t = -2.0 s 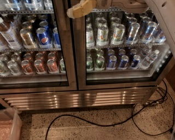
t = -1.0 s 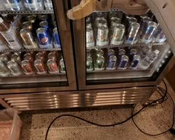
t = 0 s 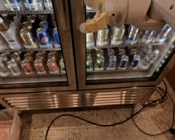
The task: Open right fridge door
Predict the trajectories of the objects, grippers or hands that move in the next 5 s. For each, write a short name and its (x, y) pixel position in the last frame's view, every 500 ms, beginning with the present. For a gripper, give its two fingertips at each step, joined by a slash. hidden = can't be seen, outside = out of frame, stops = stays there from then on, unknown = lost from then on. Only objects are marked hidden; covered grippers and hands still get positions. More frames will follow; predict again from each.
robot gripper: (81, 28)/(84, 1) (79, 31)/(81, 6) (77, 35)/(78, 14) (77, 35)/(78, 14) (77, 34)/(78, 14) (77, 32)/(77, 13) (76, 28)/(73, 9) (75, 26)/(70, 7) (73, 23)/(68, 7) (71, 18)/(68, 8) (69, 13)/(67, 10)

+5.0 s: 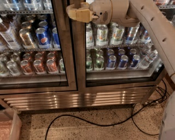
robot gripper: (69, 13)/(67, 10) (68, 14)/(67, 10) (68, 14)/(67, 11) (68, 14)/(66, 11) (67, 14)/(66, 11) (66, 14)/(66, 11) (66, 14)/(65, 11) (66, 15)/(66, 12) (67, 17)/(67, 14) (68, 18)/(67, 16) (68, 19)/(68, 17)

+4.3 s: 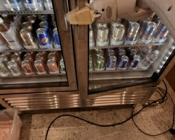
robot gripper: (68, 18)/(67, 15) (68, 19)/(68, 16) (68, 20)/(68, 17) (69, 21)/(69, 18) (69, 21)/(69, 18) (69, 21)/(69, 18) (69, 21)/(69, 19) (70, 22)/(70, 20) (71, 24)/(72, 21) (73, 27)/(73, 24) (74, 27)/(74, 24)

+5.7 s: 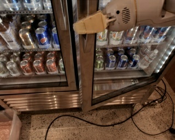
robot gripper: (74, 28)/(74, 25) (76, 30)/(76, 27) (77, 30)/(77, 27) (78, 33)/(78, 29) (79, 32)/(79, 28) (76, 34)/(79, 27) (74, 36)/(78, 27) (74, 37)/(79, 27) (74, 37)/(79, 27) (74, 38)/(79, 27) (72, 39)/(80, 28)

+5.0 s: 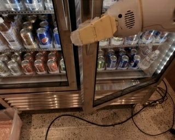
robot gripper: (72, 39)/(80, 28) (71, 39)/(79, 28) (70, 39)/(78, 29) (70, 40)/(79, 30) (69, 41)/(78, 31) (69, 41)/(78, 31) (69, 42)/(79, 32) (69, 43)/(78, 32) (68, 42)/(78, 32) (67, 41)/(77, 31) (65, 39)/(76, 30)

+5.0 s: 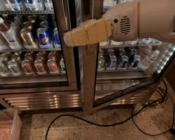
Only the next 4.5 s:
robot gripper: (65, 39)/(76, 30) (65, 40)/(76, 30) (64, 40)/(76, 30) (64, 41)/(77, 31) (64, 42)/(77, 31) (64, 42)/(78, 31) (64, 43)/(78, 31) (68, 42)/(79, 31) (77, 38)/(85, 30) (88, 32)/(95, 26)

